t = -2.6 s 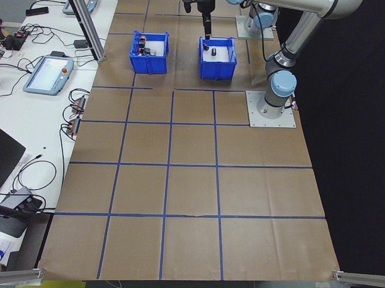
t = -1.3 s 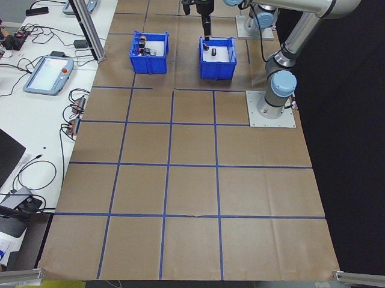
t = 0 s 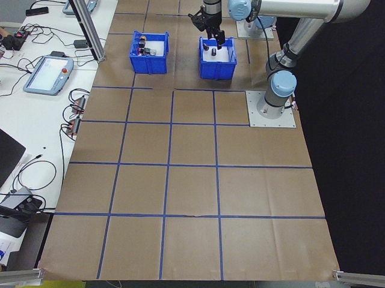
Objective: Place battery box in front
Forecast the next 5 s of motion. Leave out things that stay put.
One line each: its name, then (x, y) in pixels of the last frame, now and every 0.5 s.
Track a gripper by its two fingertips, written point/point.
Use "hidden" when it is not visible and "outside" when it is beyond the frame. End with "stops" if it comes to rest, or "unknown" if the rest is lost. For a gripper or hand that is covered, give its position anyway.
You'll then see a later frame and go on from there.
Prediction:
blue bin with two small dark parts: (217, 58) (217, 58) (217, 58) (217, 58) (217, 58) (217, 58) (217, 58) (219, 58) (218, 58) (210, 57) (201, 55)
blue bin with several push buttons: (149, 53) (149, 53) (149, 53) (149, 53) (149, 53) (149, 53) (149, 53) (148, 53) (147, 48) (147, 35) (146, 22)
left gripper: outside outside (149, 20)/(166, 22) (151, 27)/(168, 27) (155, 36)/(171, 36) (158, 46)/(174, 45) (158, 47)/(172, 47) (160, 47)/(168, 47) (162, 41)/(165, 41) (162, 28)/(165, 28) (161, 15)/(164, 15)
right gripper: (220, 49)/(210, 41) (229, 51)/(216, 45) (239, 54)/(223, 49) (242, 55)/(225, 52) (242, 56)/(226, 54) (242, 56)/(226, 55) (239, 57)/(228, 56) (237, 57)/(231, 56) (233, 56)/(230, 55) (225, 54)/(222, 54) (218, 53)/(215, 52)

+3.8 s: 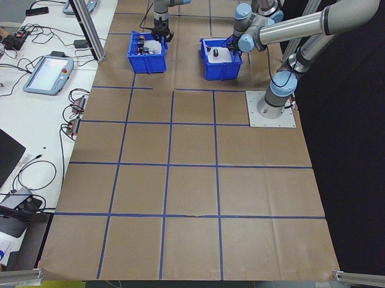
blue bin with two small dark parts: (221, 59) (213, 57) (204, 56) (195, 54) (176, 53) (163, 51) (156, 48) (151, 47) (151, 47) (152, 50) (152, 52)
blue bin with several push buttons: (147, 52) (147, 40) (146, 27) (146, 14) (156, 5) (167, 1) (181, 2) (188, 2) (191, 2) (195, 1) (200, 5)
left gripper: (162, 46)/(165, 46) (162, 33)/(165, 33) (161, 19)/(164, 19) (161, 7)/(164, 7) outside outside outside outside outside outside outside
right gripper: (236, 56)/(233, 56) (228, 55)/(225, 54) (221, 53)/(218, 53) (212, 52)/(209, 51) (192, 51)/(189, 50) (179, 49)/(176, 49) (171, 47)/(168, 47) (167, 46)/(164, 45) (167, 45)/(163, 44) (171, 45)/(163, 42) (175, 45)/(164, 40)

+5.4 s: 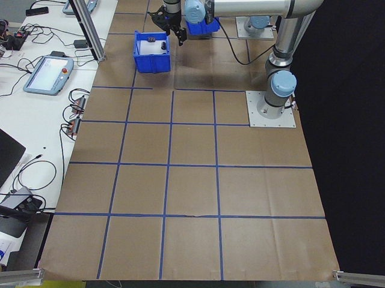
blue bin with several push buttons: (203, 16) (202, 26) (202, 35) (201, 44) (202, 49) stops
left gripper: (217, 9)/(220, 9) (216, 18)/(219, 19) (216, 28)/(219, 28) (215, 37)/(218, 38) (214, 42)/(218, 42) (208, 35)/(215, 36) (202, 27)/(211, 28) (195, 19)/(208, 20) outside outside outside
right gripper: (180, 46)/(168, 36) (185, 45)/(176, 36) (189, 44)/(184, 36) (193, 43)/(192, 37) (197, 45)/(197, 39) stops

